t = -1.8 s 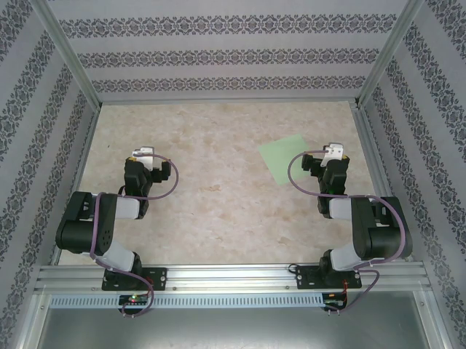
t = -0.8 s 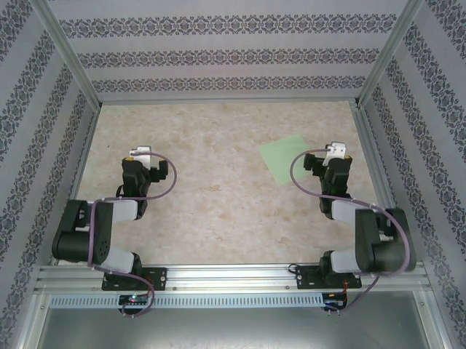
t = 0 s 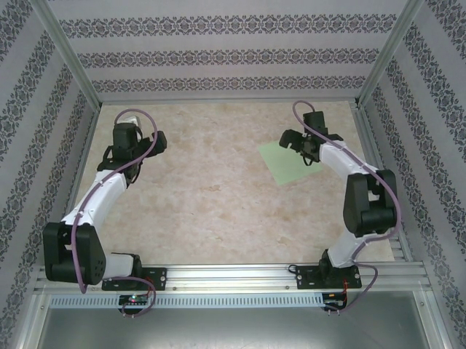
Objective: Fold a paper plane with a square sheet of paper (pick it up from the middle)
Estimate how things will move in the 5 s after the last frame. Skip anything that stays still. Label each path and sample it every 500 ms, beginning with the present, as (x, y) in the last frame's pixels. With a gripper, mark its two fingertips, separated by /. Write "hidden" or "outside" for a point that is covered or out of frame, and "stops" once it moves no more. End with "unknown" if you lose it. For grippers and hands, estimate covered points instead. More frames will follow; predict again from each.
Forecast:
light green paper sheet: (290, 159) (290, 159) (272, 180) (261, 196) (259, 199) (259, 199) (259, 199) (249, 196) (219, 183) (228, 187) (234, 188)
robot's left gripper: (135, 145)/(159, 137) (151, 153)/(172, 144) (156, 160)/(176, 152) (160, 169)/(180, 159) (164, 173)/(183, 163) (167, 176)/(185, 166) (168, 177)/(186, 167) (168, 177)/(187, 167) (179, 177)/(195, 168) (188, 181)/(203, 172) (192, 181)/(207, 173)
robot's right gripper: (285, 141)/(307, 151) (270, 152)/(290, 162) (249, 173)/(271, 181) (234, 197)/(259, 197) (244, 195)/(268, 191) (246, 199)/(270, 196) (246, 199)/(268, 197) (247, 198)/(258, 197) (216, 179)/(221, 181) (224, 184)/(236, 186) (234, 187)/(248, 188)

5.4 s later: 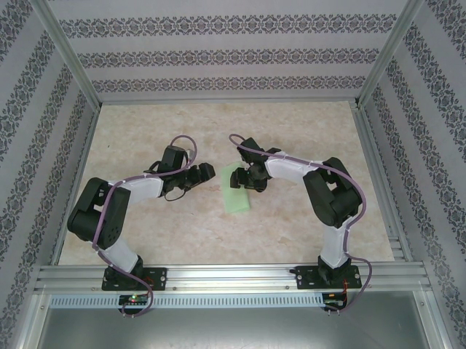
robot's left gripper: (200, 182)/(214, 174) (204, 179)/(213, 173) (213, 180)/(219, 176) (217, 181)/(221, 178) (220, 180)/(224, 178) (221, 180)/(223, 178) (225, 179)/(227, 178) (224, 183)/(225, 183) stops
robot's right gripper: (235, 186)/(249, 188) (234, 188)/(249, 190) (235, 189)/(250, 190) (235, 189)/(250, 190) (235, 189)/(250, 191) (235, 189)/(250, 191) (234, 190)/(250, 191) (234, 190)/(250, 191) (234, 182)/(251, 185) (233, 174)/(233, 174) (231, 180)/(231, 180)

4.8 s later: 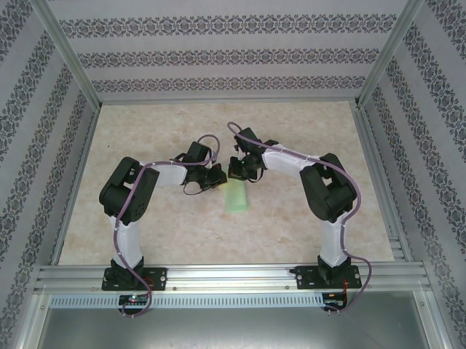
robot's right gripper: (231, 178)/(231, 178) (234, 183)/(234, 183) (241, 185)/(241, 185) (238, 169)/(238, 169) (238, 177)/(238, 177) (248, 169)/(248, 169) (234, 173)/(234, 173) (247, 163)/(247, 163) (236, 172)/(236, 172) (238, 190)/(238, 190) (242, 197)/(242, 197)

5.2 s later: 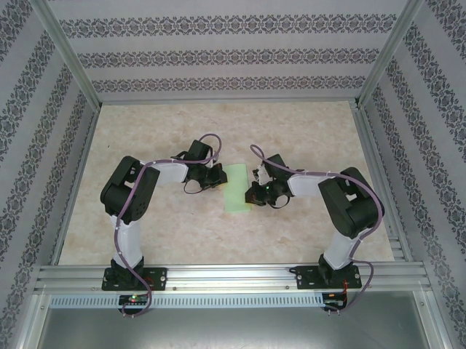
robot's left gripper: (225, 186)/(225, 186) (225, 186)/(225, 186) (225, 186)/(225, 185) (225, 186)/(225, 185) (224, 183)/(225, 183) (205, 181)/(207, 179) (209, 185)/(209, 185) (230, 198)/(230, 198) (233, 203)/(233, 203) stops
robot's right gripper: (245, 202)/(245, 202) (250, 205)/(250, 205) (236, 182)/(236, 182) (243, 199)/(243, 199) (242, 209)/(242, 209) (224, 200)/(224, 200) (229, 173)/(229, 173) (235, 181)/(235, 181) (236, 181)/(236, 181) (235, 190)/(235, 190) (235, 194)/(235, 194)

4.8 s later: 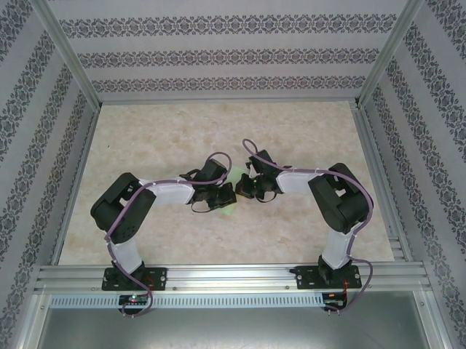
robot's left gripper: (234, 202)/(234, 202) (232, 204)/(233, 203) (232, 204)/(233, 204) (232, 204)/(232, 203) (232, 204)/(232, 203) (234, 202)/(234, 201) (239, 197)/(240, 197) (237, 201)/(237, 201) (231, 210)/(231, 210) (222, 217)/(222, 217) (189, 183)/(195, 180)
robot's right gripper: (236, 193)/(236, 193) (236, 193)/(236, 193) (244, 181)/(244, 181) (252, 168)/(252, 168) (242, 180)/(242, 180) (239, 183)/(239, 183) (239, 183)/(239, 183) (239, 183)/(239, 183) (239, 183)/(239, 183) (239, 183)/(239, 183) (222, 176)/(224, 177)

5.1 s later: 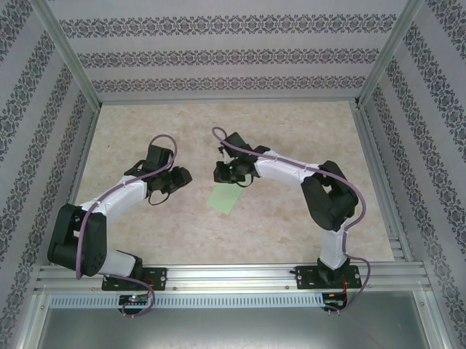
robot's left gripper: (182, 184)/(189, 180) (178, 186)/(184, 181) (179, 189)/(186, 184) (193, 199)/(202, 193) (212, 205)/(222, 200) (215, 209)/(227, 204) (218, 208)/(231, 203) (216, 206)/(230, 201) (220, 206)/(234, 202) stops
robot's right gripper: (217, 179)/(219, 179) (210, 196)/(212, 196) (221, 208)/(222, 208) (229, 177)/(238, 178) (233, 175)/(241, 176) stops

